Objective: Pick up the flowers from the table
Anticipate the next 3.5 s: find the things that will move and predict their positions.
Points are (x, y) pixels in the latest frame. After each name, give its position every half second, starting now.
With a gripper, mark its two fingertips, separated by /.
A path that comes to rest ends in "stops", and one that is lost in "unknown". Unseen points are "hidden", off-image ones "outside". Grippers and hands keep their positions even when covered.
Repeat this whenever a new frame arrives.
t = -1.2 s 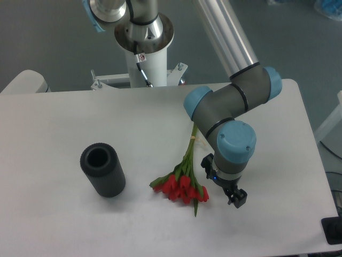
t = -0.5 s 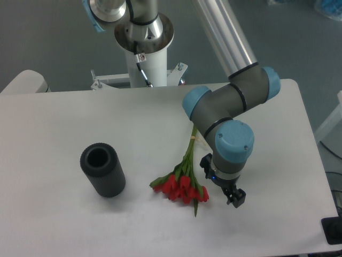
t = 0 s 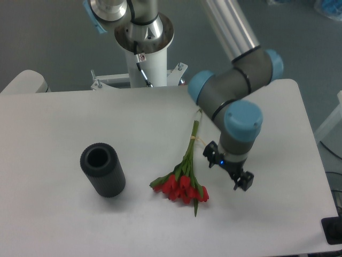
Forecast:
red tulip bouquet: (186, 169) (186, 169) (186, 169) (184, 169) (181, 168) (180, 170) (188, 178) (196, 190)
gripper: (235, 187)/(212, 167) (228, 161)/(205, 144) (208, 156)/(184, 143) (202, 156)/(179, 143) (192, 157)/(179, 150) (187, 157)/(186, 156) (195, 166)/(195, 166) (206, 175)/(206, 175)

